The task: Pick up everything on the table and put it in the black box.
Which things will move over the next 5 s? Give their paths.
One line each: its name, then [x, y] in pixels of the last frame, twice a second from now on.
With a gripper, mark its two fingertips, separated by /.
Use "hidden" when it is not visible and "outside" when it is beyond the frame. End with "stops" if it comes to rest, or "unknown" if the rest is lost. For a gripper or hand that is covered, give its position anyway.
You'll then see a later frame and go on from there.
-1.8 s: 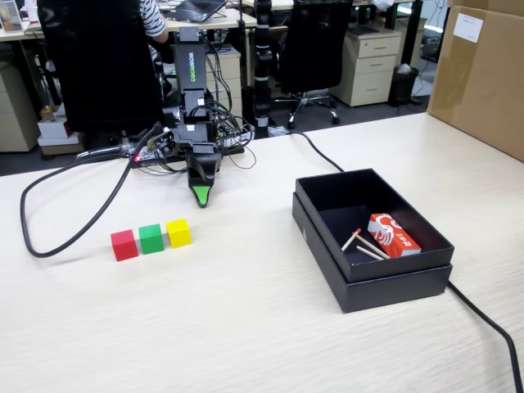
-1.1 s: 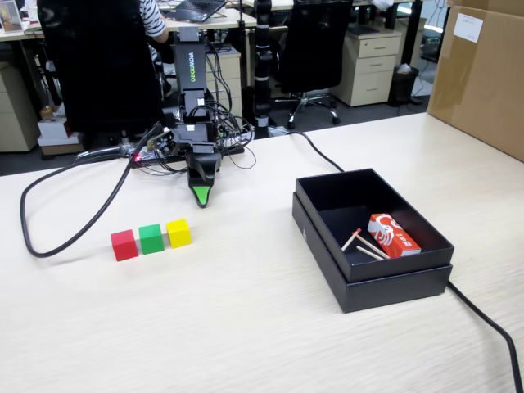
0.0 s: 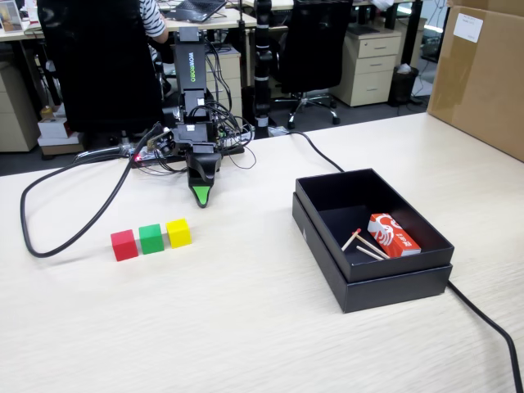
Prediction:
red cube: [124, 246] [124, 246] [124, 246] [124, 246] [124, 246] [124, 246] [124, 246] [124, 244] [113, 216] [239, 165] [331, 155]
black robot gripper: [202, 205]/[203, 185] [202, 205]/[203, 185] [201, 201]/[202, 185] [192, 174]/[192, 174] [170, 185]/[167, 190] [149, 210]/[142, 223] [128, 236]/[118, 255] [128, 244]/[118, 261] [115, 218]/[104, 231] [235, 170]/[241, 174] [322, 162]/[340, 163]

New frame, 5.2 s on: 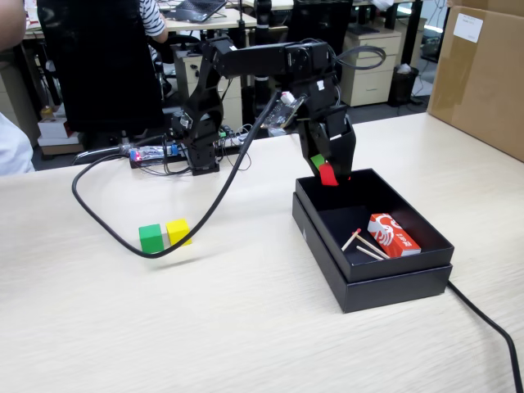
red cube: [335, 172] [331, 195] [331, 219] [332, 224] stops
green cube: [151, 239] [151, 239] [151, 239] [151, 239] [151, 239] [151, 239] [151, 239] [151, 239] [147, 229] [185, 222] [253, 217]
black robot gripper: [326, 179]/[344, 182] [324, 198]/[338, 204] [321, 208]/[349, 207] [298, 149]/[330, 125] [204, 162]/[213, 165] [156, 207]/[154, 223] [154, 223]/[151, 239] [155, 237]/[147, 262] [149, 230]/[140, 247] [184, 221]/[184, 232] [245, 212]/[260, 217]

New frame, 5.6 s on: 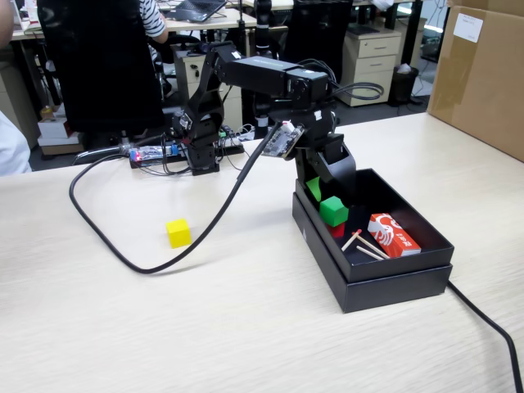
yellow cube: [178, 233] [178, 233] [178, 233] [178, 233] [178, 233] [178, 232] [249, 180] [342, 158] [357, 195] [351, 216] [352, 216]
black robot gripper: [319, 201]/[352, 199] [305, 160]/[332, 148] [199, 189]/[210, 197] [175, 208]/[176, 221] [174, 228]/[171, 246] [177, 232]/[173, 243] [240, 183]/[251, 185] [332, 164]/[351, 160] [346, 195]/[368, 199] [335, 192]/[369, 194] [308, 149]/[341, 128]

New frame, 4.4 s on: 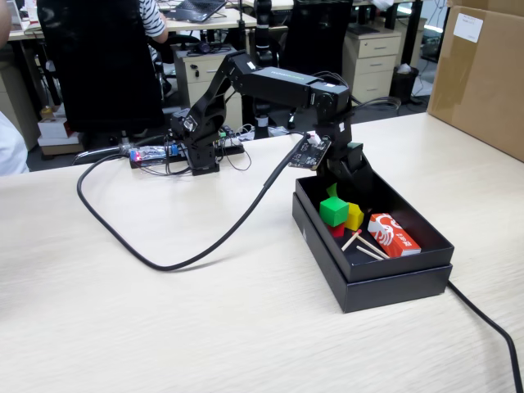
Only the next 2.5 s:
black robot gripper: [336, 204]/[369, 210] [331, 147]/[369, 126] [219, 157]/[228, 136] [213, 179]/[222, 161] [213, 190]/[222, 169] [213, 201]/[221, 177]

